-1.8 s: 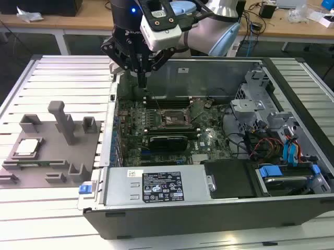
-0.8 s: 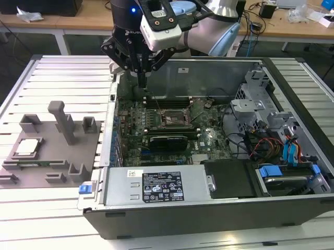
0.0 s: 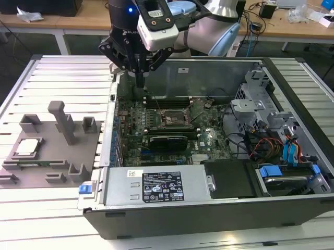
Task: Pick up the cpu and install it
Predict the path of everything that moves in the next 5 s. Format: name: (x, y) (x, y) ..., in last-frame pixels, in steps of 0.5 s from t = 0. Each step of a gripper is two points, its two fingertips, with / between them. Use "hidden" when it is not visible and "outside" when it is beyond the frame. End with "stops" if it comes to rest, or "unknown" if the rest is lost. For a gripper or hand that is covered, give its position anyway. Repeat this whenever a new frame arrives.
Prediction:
gripper: (141, 88)/(141, 88) (137, 88)/(137, 88) (134, 88)/(133, 88) (131, 88)/(131, 88) (129, 88)/(128, 88) (125, 88)/(125, 88) (123, 88)/(122, 88) (118, 88)/(118, 88) (115, 88)/(115, 88) (111, 88)/(111, 88) (107, 88)/(107, 88)

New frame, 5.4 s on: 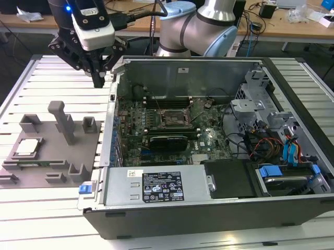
gripper: (102, 88)/(102, 88) (96, 88)/(95, 88) (90, 88)/(89, 88) (85, 89)/(84, 89) (79, 89)/(79, 89) (72, 89)/(72, 89) (66, 89)/(65, 89) (60, 91)/(60, 91) (56, 93)/(55, 93) (51, 95)/(51, 95) (45, 96)/(45, 96)

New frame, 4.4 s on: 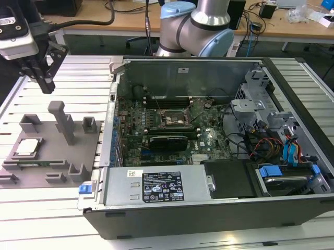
gripper: (52, 94)/(52, 94) (46, 96)/(46, 96) (42, 97)/(41, 97) (37, 98)/(37, 98) (34, 101)/(33, 101) (31, 104)/(30, 104) (26, 107)/(26, 107) (24, 111)/(24, 111) (23, 114)/(23, 114) stops

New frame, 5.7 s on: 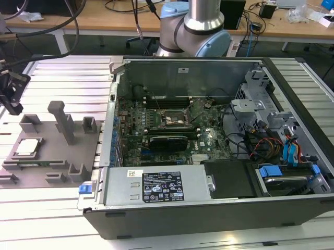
gripper: (21, 115)/(21, 115) (20, 116)/(19, 116) (19, 118)/(19, 118) (20, 118)/(19, 118) (20, 119)/(20, 119) (20, 120)/(20, 120) (20, 121)/(20, 121) (20, 122)/(20, 122) (20, 123)/(20, 123) stops

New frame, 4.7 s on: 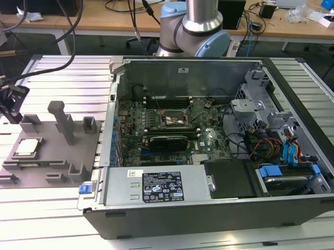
gripper: (21, 124)/(20, 124) (22, 126)/(21, 126) (22, 128)/(22, 128) (22, 132)/(22, 132) (22, 134)/(22, 134) (23, 139)/(23, 138) (24, 141)/(24, 141) (25, 142)/(25, 142) (26, 145)/(26, 145) stops

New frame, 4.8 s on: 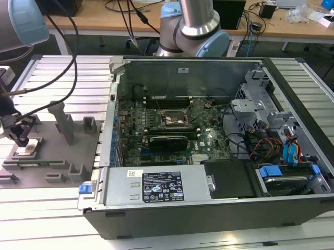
gripper: (28, 146)/(27, 146) (28, 147)/(28, 147) (28, 147)/(28, 147) (31, 147)/(26, 147) (37, 146)/(19, 146) (38, 146)/(18, 146) stops

